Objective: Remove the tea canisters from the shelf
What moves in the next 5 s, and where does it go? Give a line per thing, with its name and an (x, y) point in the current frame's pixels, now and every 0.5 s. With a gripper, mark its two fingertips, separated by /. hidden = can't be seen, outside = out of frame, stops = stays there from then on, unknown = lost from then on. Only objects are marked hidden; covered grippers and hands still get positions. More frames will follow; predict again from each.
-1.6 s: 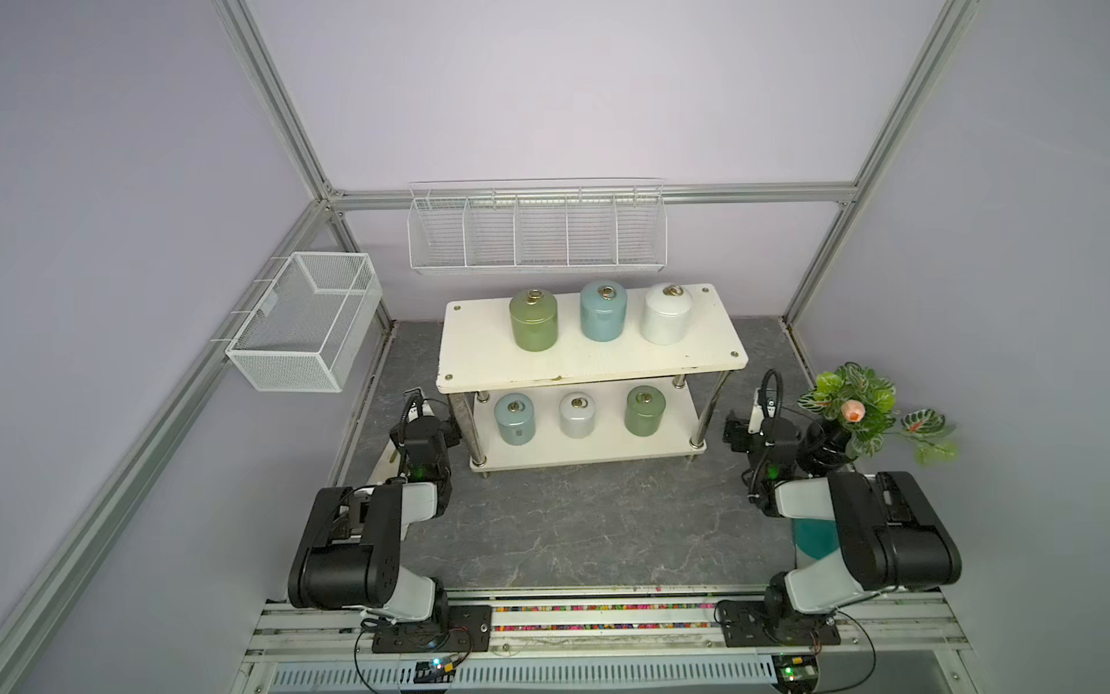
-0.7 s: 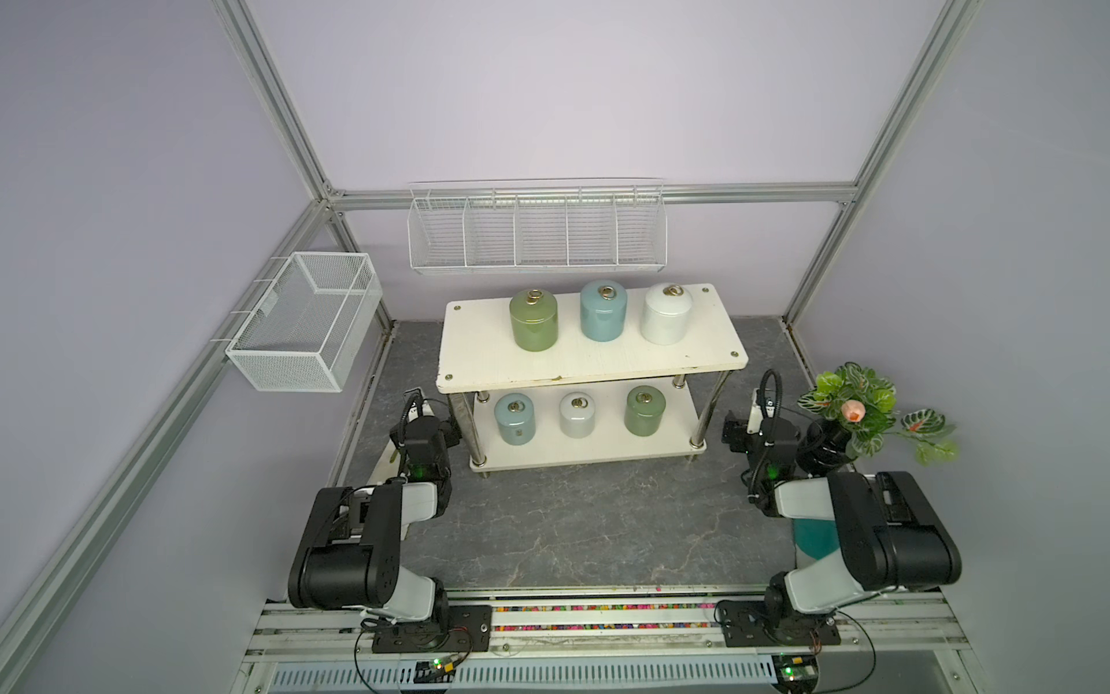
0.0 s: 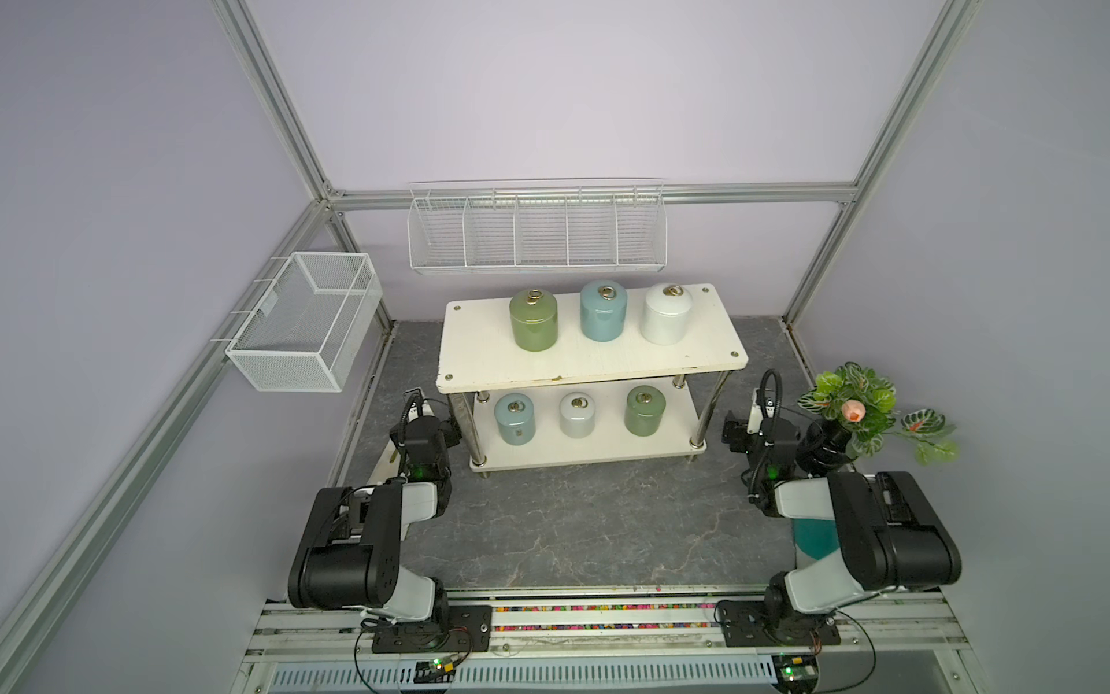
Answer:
robot's left gripper: (407, 421)/(450, 407) (397, 410)/(442, 395) (369, 446)/(412, 415) (339, 454)/(379, 412) (323, 444)/(367, 398) (321, 418)/(373, 375) (386, 371)/(438, 350) (428, 353)/(476, 347) (441, 353)/(487, 349) stops
robot's right gripper: (730, 413)/(768, 416) (729, 402)/(768, 404) (751, 398)/(797, 407) (733, 416)/(780, 420) (692, 443)/(737, 435) (640, 453)/(679, 423) (624, 410)/(668, 379) (671, 343)/(720, 325) (645, 352)/(685, 331) (640, 332)/(680, 314) (639, 322)/(678, 305)

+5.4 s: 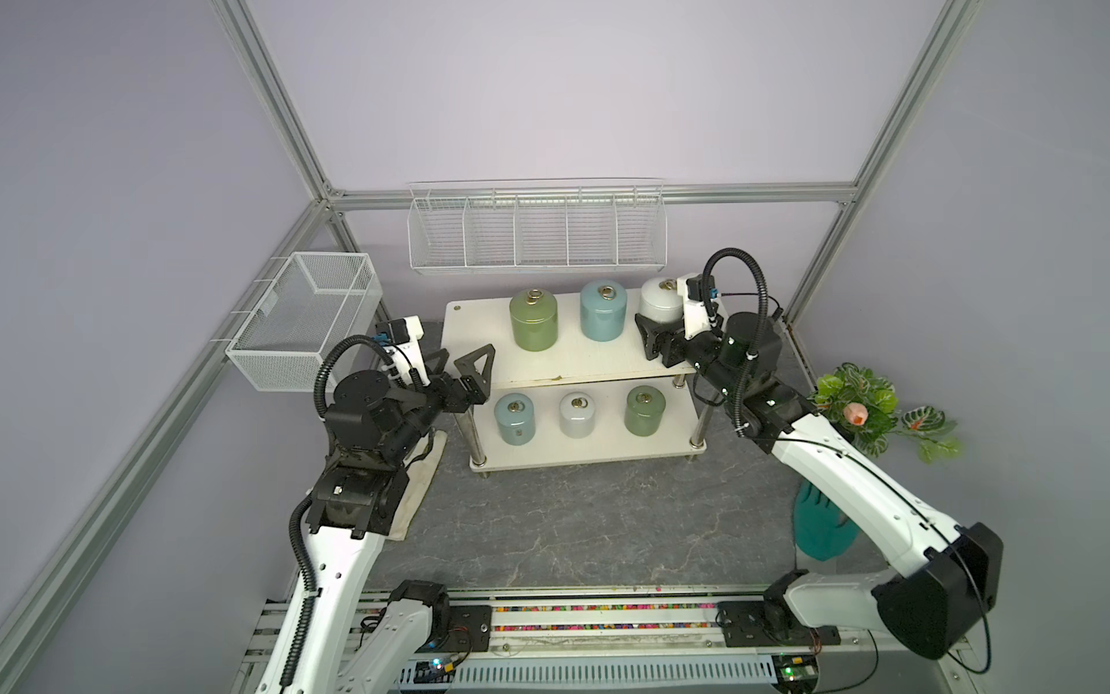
large white tea canister: (661, 305) (663, 304) (669, 307) (674, 323) (676, 360) (665, 421) (653, 465) (643, 475) (639, 484) (645, 487) (634, 480)
robot's right gripper: (636, 316)/(676, 300) (637, 309)/(677, 294) (643, 313)/(679, 299) (648, 327)/(682, 309) (645, 375)/(674, 348) (640, 444)/(664, 414) (631, 479)/(655, 455) (625, 490)/(648, 469) (619, 498)/(642, 479) (625, 501)/(650, 482) (611, 495)/(641, 476)

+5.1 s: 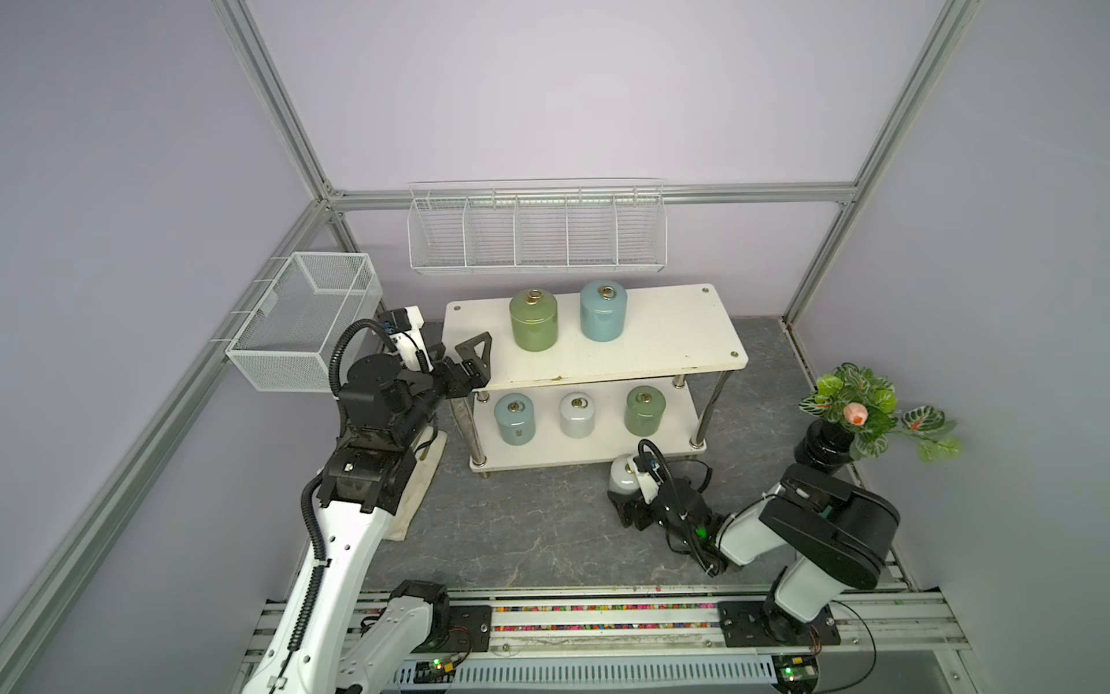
robot's left gripper: (445, 346)/(488, 337) (445, 346)/(489, 337) (442, 350)/(488, 342) (508, 353)/(555, 371) (498, 346)/(549, 368) (512, 332)/(561, 356) (518, 318)/(567, 341) (512, 313)/(563, 333) (521, 307)/(570, 329) (524, 300)/(573, 321) (524, 293)/(570, 311)
robot's right gripper: (609, 496)/(638, 477) (627, 506)/(657, 485) (664, 490)/(697, 471) (639, 492)/(673, 469) (633, 488)/(666, 464) (624, 489)/(656, 465) (621, 488)/(654, 463) stops

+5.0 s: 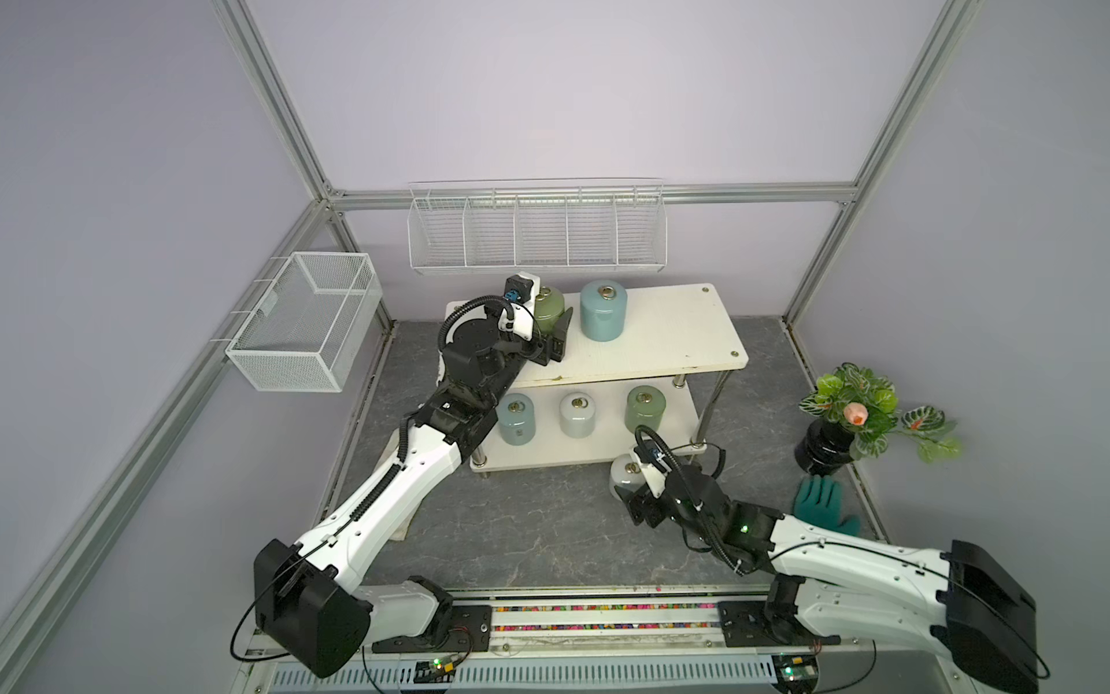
large green tea canister: (543, 314) (543, 314) (541, 315) (533, 318) (525, 325) (523, 346) (531, 387) (542, 434) (553, 480) (559, 491) (567, 499)
robot's left gripper: (524, 293)/(570, 311) (529, 295)/(570, 311) (528, 295)/(568, 310) (521, 303)/(562, 318) (511, 303)/(554, 320) (509, 323)/(552, 344) (536, 373)/(575, 399) (551, 426)/(587, 453) (553, 463)/(585, 488) (553, 475)/(585, 496) (559, 484)/(591, 503)
robot's right gripper: (616, 488)/(647, 462) (616, 488)/(647, 462) (616, 488)/(647, 462) (616, 488)/(647, 462) (616, 482)/(648, 456) (617, 474)/(650, 448) (624, 469)/(659, 445) (628, 466)/(663, 441) (638, 462)/(674, 437) stops

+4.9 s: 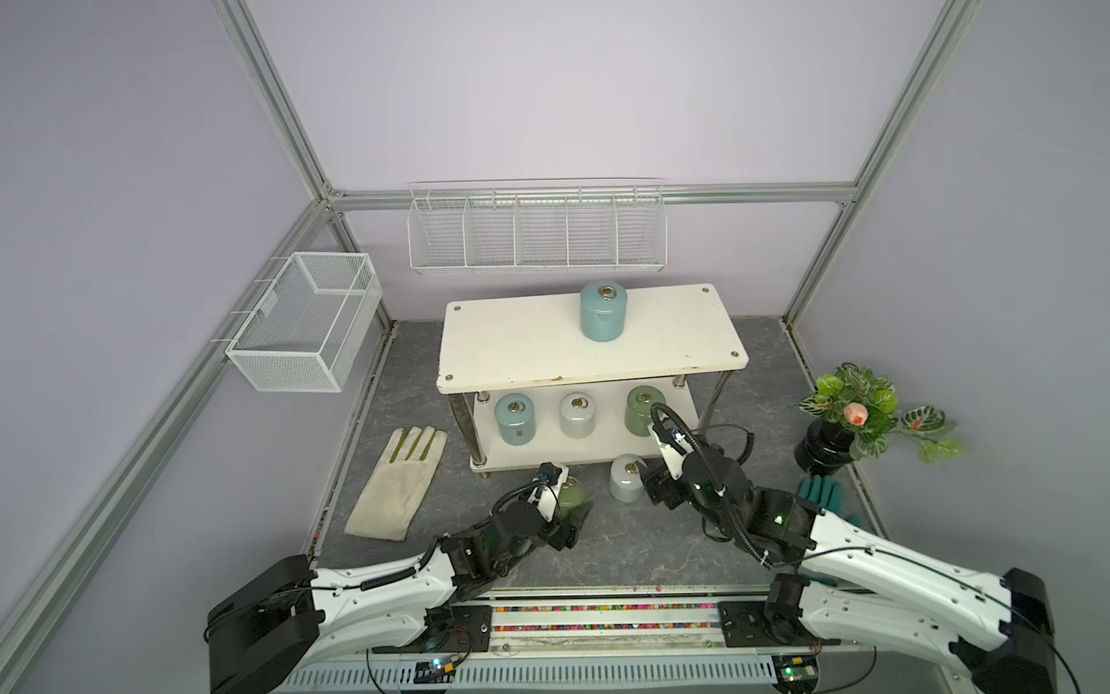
robot's left gripper: (558, 484)/(590, 503) (557, 491)/(589, 508) (552, 491)/(583, 507) (558, 488)/(589, 503) (565, 493)/(598, 508) (563, 493)/(598, 508) (560, 492)/(597, 509) (539, 496)/(581, 516) (527, 485)/(572, 503) (493, 468)/(542, 471) (525, 470)/(573, 486)
robot's right gripper: (637, 463)/(674, 438) (637, 463)/(673, 438) (632, 463)/(669, 438) (625, 459)/(661, 433) (629, 456)/(666, 430) (624, 458)/(660, 431) (624, 460)/(659, 433) (620, 470)/(655, 442) (608, 489)/(638, 457) (578, 512)/(602, 476) (606, 477)/(638, 445)

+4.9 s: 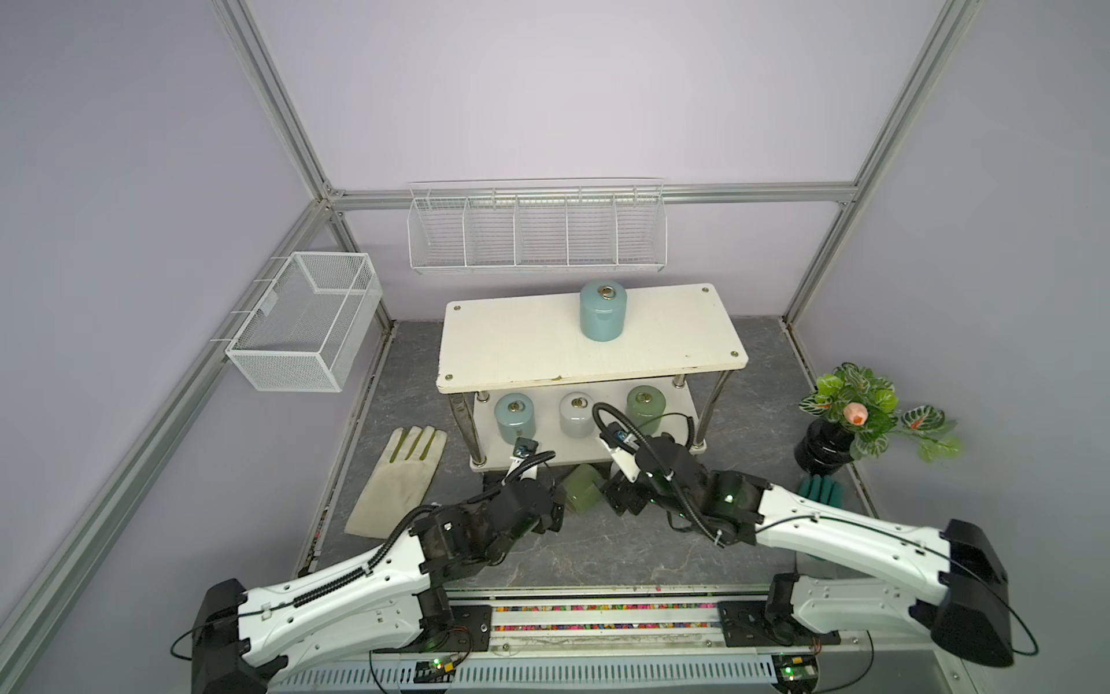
large green tea canister: (583, 488) hidden hidden hidden hidden hidden (546, 500) (546, 498) (546, 496) (564, 492) (573, 490)
robot's left gripper: (514, 475)/(562, 488) (548, 463)/(593, 485) (560, 473)/(599, 501) (566, 478)/(603, 505) (571, 478)/(601, 499) (547, 488)/(580, 503) (534, 485)/(567, 499) (531, 483)/(563, 500) (531, 488)/(563, 503) (562, 477)/(593, 494) (557, 485)/(589, 501)
robot's right gripper: (594, 482)/(624, 449) (644, 480)/(679, 452) (653, 485)/(689, 458) (658, 484)/(695, 459) (661, 483)/(698, 458) (655, 483)/(691, 458) (640, 475)/(676, 449) (621, 463)/(656, 435) (606, 461)/(640, 431) stops

